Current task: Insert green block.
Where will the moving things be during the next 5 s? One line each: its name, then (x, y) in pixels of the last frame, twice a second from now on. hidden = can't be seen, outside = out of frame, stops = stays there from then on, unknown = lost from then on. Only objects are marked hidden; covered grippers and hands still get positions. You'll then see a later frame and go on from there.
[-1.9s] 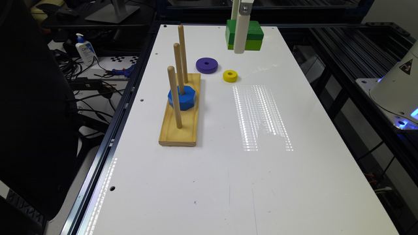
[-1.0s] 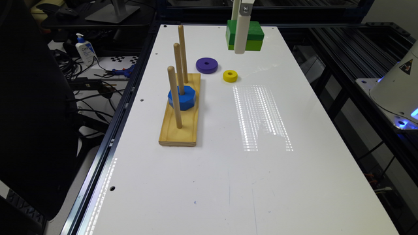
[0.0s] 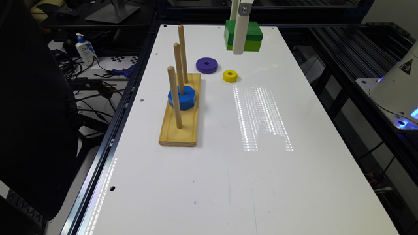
green square block: (243, 36) (229, 39) (217, 41) (197, 48) (196, 49) (196, 51) (194, 55) (193, 57) (192, 59) (192, 61) (193, 55)
gripper: (236, 38) (222, 41) (212, 43) (194, 48) (194, 49) (194, 51) (193, 55) (191, 56) stops

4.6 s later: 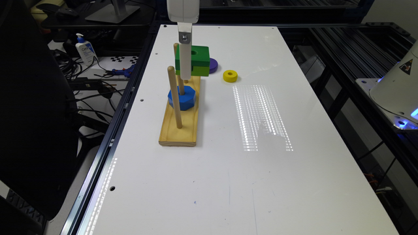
green square block: (192, 61) (193, 54) (193, 48) (192, 47) (188, 46) (180, 48) (180, 55) (180, 59) stops
gripper: (191, 60) (191, 58) (192, 48) (191, 47) (189, 47) (179, 49) (180, 52) (180, 59) stops

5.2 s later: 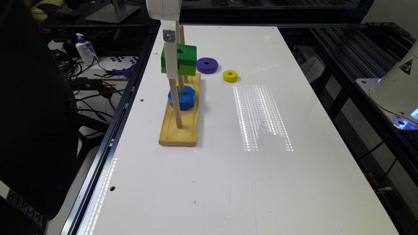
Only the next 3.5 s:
green square block: (178, 59) (178, 59) (176, 60) (172, 62) (171, 61) (170, 63) (171, 72) (171, 77)
gripper: (179, 59) (178, 59) (177, 59) (172, 61) (172, 59) (172, 60) (172, 68) (173, 81)

